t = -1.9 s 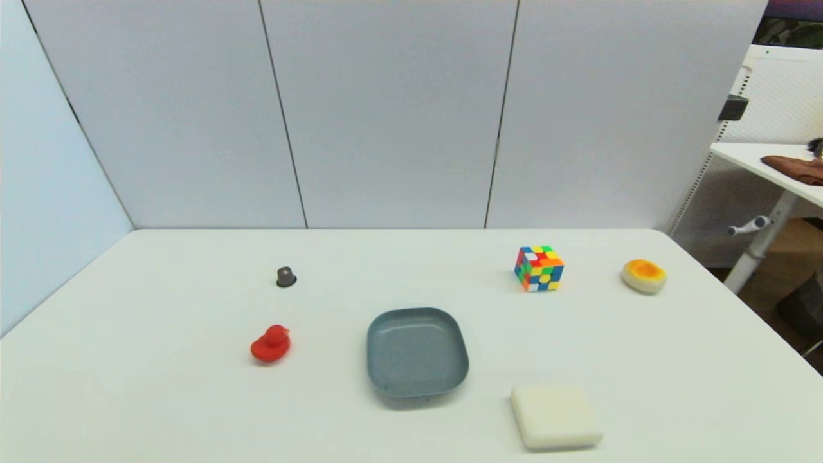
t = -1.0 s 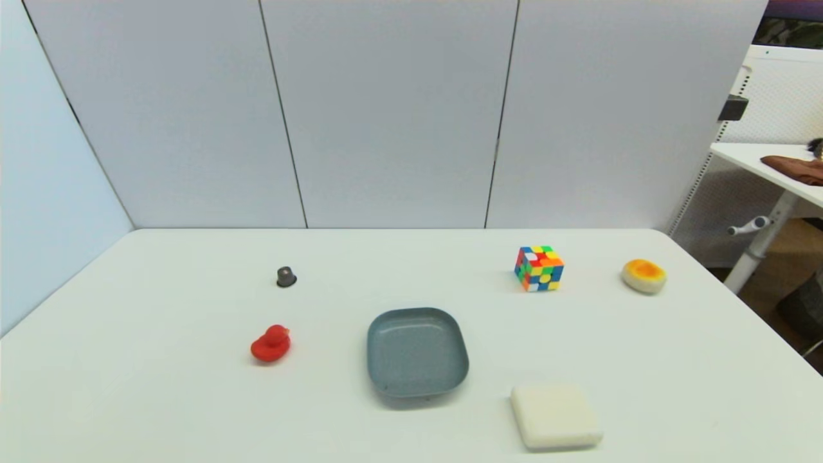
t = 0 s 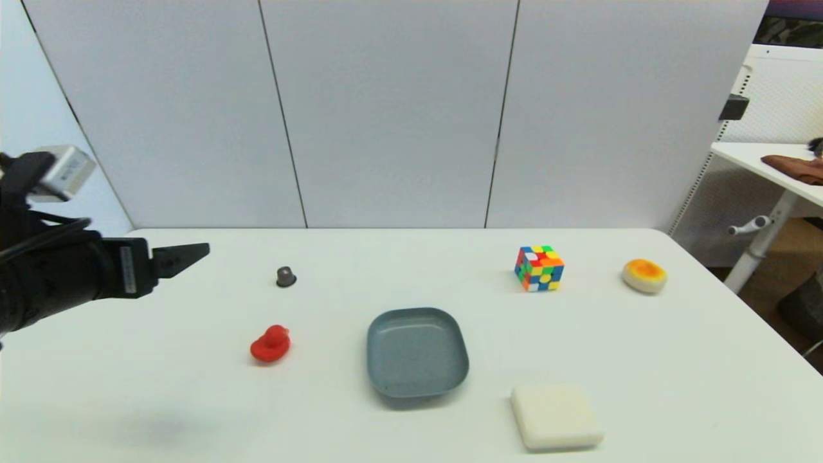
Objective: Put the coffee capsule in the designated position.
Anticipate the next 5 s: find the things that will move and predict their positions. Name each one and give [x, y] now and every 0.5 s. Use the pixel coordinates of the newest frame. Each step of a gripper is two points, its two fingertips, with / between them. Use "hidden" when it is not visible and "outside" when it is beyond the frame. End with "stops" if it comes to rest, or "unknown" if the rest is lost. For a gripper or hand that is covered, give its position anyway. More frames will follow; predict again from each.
robot's left gripper: [130, 242]/[204, 244] [208, 229]/[267, 232] [233, 229]/[289, 233] [245, 246]/[298, 250] [252, 263]/[303, 267] [254, 273]/[304, 277] [255, 276]/[305, 280] [256, 272]/[305, 276] [259, 272]/[304, 276] [281, 270]/[289, 271] [280, 270]/[288, 270]

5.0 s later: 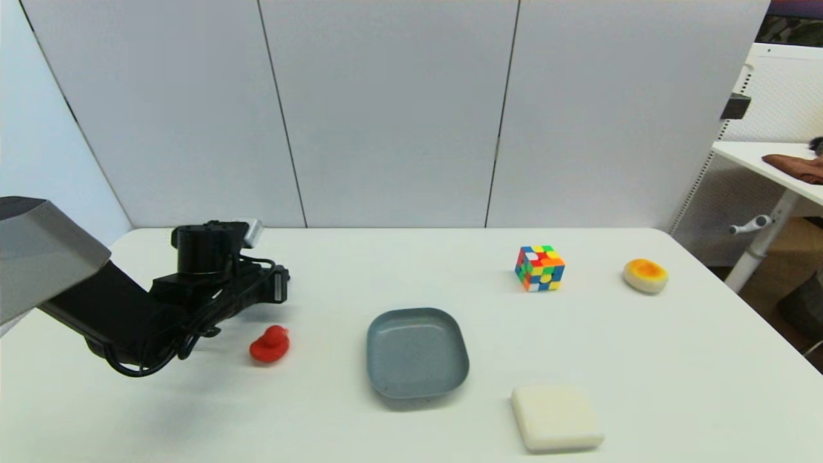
dark coffee capsule: [280, 274] [312, 248] hidden hidden hidden hidden [496, 341] stops
robot's left gripper: [280, 270]/[288, 270] [316, 242]/[324, 243] [441, 235]/[450, 238] [508, 298]/[518, 304] [503, 322]/[516, 331] [487, 306]/[529, 335] [384, 261]/[444, 305] [175, 276]/[240, 319] outside/[95, 385] outside outside

